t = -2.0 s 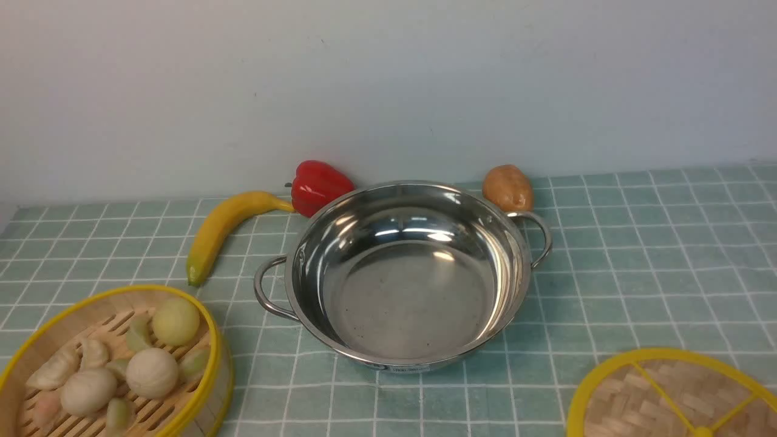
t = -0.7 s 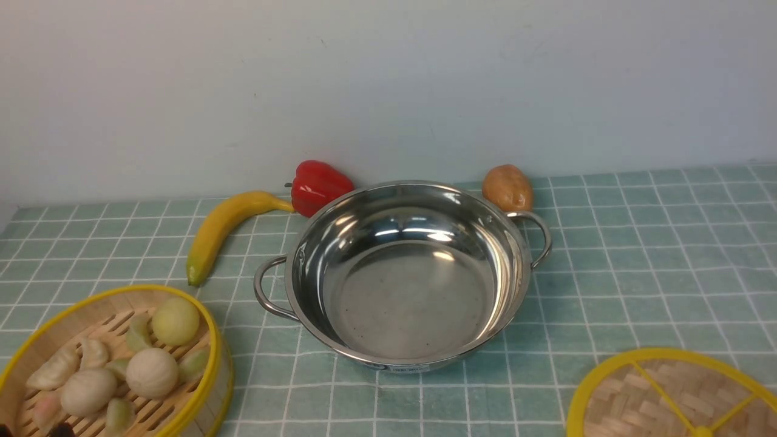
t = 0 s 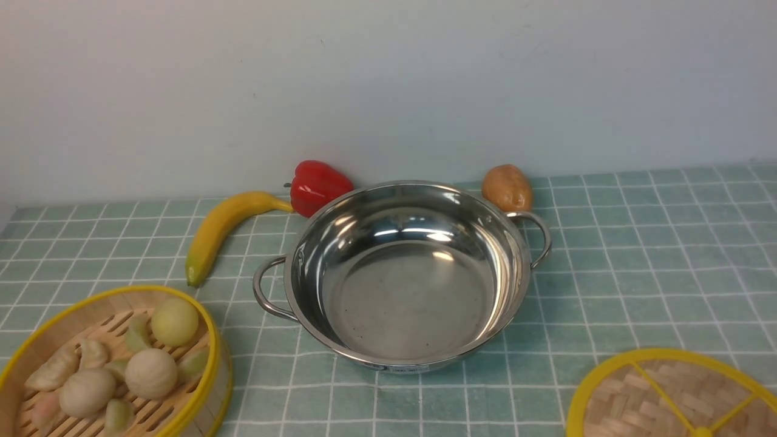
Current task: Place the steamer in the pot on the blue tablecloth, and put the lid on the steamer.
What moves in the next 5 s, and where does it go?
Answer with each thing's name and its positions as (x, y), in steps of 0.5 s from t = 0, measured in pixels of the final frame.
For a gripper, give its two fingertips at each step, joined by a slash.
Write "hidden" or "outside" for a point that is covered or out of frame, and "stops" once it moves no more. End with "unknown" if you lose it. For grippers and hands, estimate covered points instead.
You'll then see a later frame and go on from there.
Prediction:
bamboo steamer with dumplings: (112, 379) (112, 379) (112, 379) (112, 379) (112, 379) (112, 379) (107, 379) (95, 385) (88, 335) (172, 236) (287, 208)
robot's left gripper: outside outside outside (142, 422)/outside (149, 427)/outside (150, 433)/outside (153, 436)/outside outside (140, 370)/(147, 374) (190, 234)/(196, 240) (335, 268)/(337, 276)

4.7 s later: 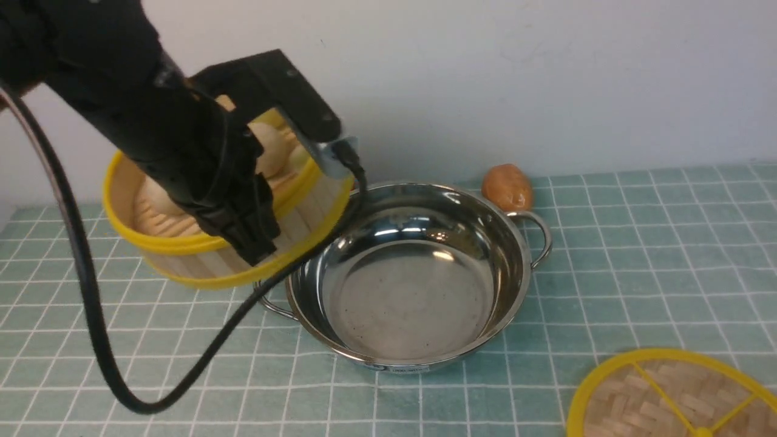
bamboo steamer with dumplings: (228, 194) (325, 217) (390, 240) (407, 263) (407, 269) (408, 274) stops
robot's left gripper: (257, 223)/(261, 231) (367, 268)/(368, 276) (398, 293)/(399, 301) (417, 310)/(419, 318) (416, 316)/(418, 325) (414, 302)/(421, 333) (368, 204)/(381, 237) (341, 107)/(341, 107) (334, 71)/(336, 74) (65, 262)/(73, 263) outside

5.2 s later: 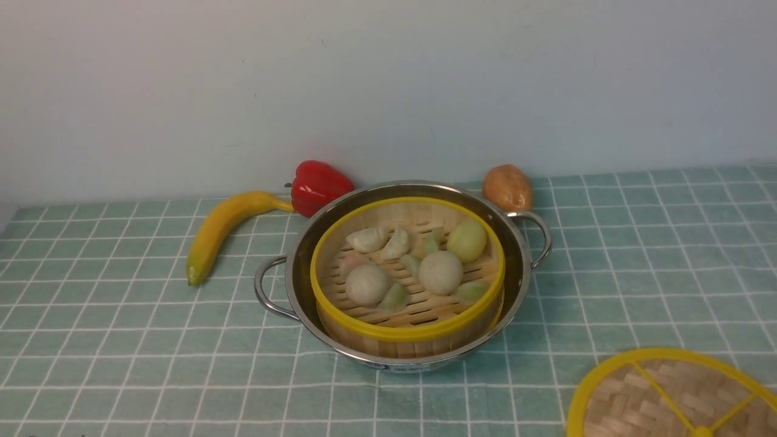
robot's right gripper: outside outside outside outside outside outside outside outside (731, 399)/(756, 389) outside/(732, 431) outside/(713, 430)

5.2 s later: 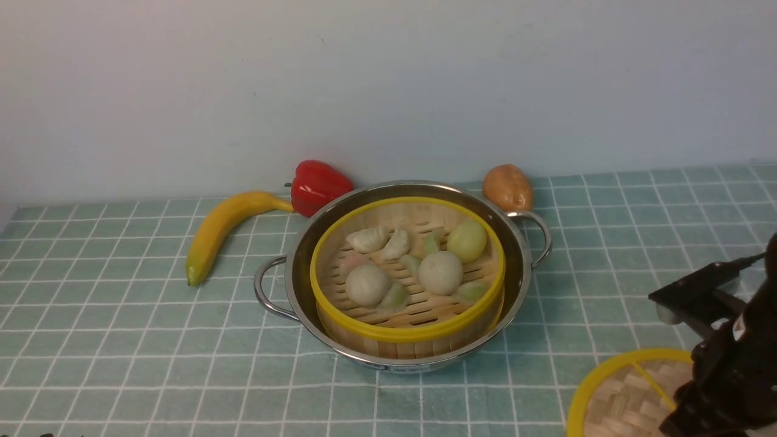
woven lid with yellow rim: (693, 433) (678, 344) (663, 254) (553, 212) (441, 220) (421, 225) (418, 229) (413, 237) (409, 250) (405, 262) (403, 260)
robot's right gripper: outside/(713, 436) outside (744, 333)/(763, 326) (553, 148)/(566, 140) (435, 205)/(443, 193) (429, 207)/(437, 195) (430, 213)/(438, 202) (421, 217)/(428, 205) (411, 225)/(418, 213) (402, 239)/(408, 227) (396, 240)/(406, 222)

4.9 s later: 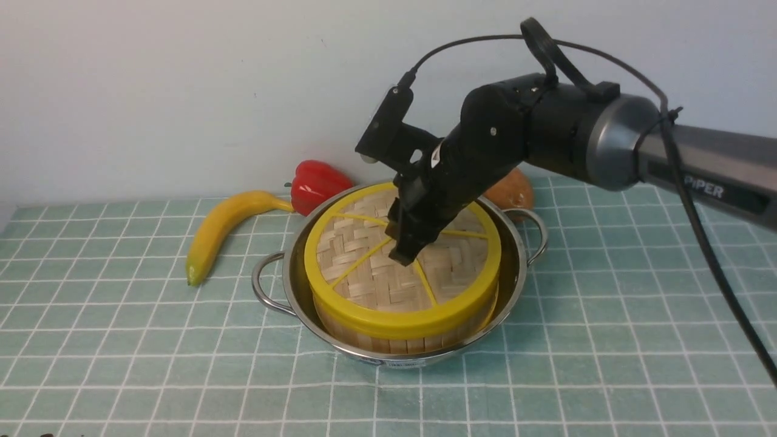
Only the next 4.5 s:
robot's right gripper: (398, 238)/(406, 225) (394, 213)/(422, 170) (434, 31)/(434, 31) (488, 89)/(489, 88) outside outside outside outside outside outside

